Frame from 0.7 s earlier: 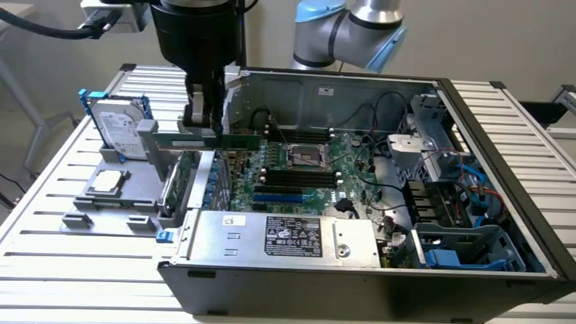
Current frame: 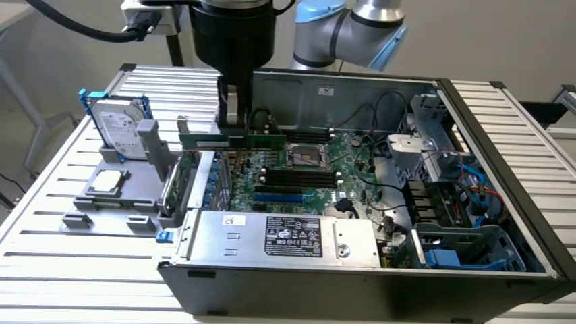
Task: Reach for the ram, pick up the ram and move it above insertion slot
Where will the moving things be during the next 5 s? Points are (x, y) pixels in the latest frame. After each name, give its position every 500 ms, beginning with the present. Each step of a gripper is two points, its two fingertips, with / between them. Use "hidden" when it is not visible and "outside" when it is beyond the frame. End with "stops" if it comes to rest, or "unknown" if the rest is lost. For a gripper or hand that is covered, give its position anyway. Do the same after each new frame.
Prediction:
green RAM stick: (232, 141) (250, 142) (267, 142) (283, 140) (290, 135) (294, 130) (296, 126) (297, 123) (298, 121) (297, 117) (297, 114)
gripper: (234, 143)/(234, 145) (252, 143)/(252, 145) (270, 144)/(270, 146) (287, 143)/(287, 145) (297, 137)/(297, 139) (300, 131)/(300, 133) (301, 127)/(302, 129) (302, 125)/(302, 127) (302, 122)/(302, 124) (302, 119)/(302, 120) (302, 115)/(302, 117)

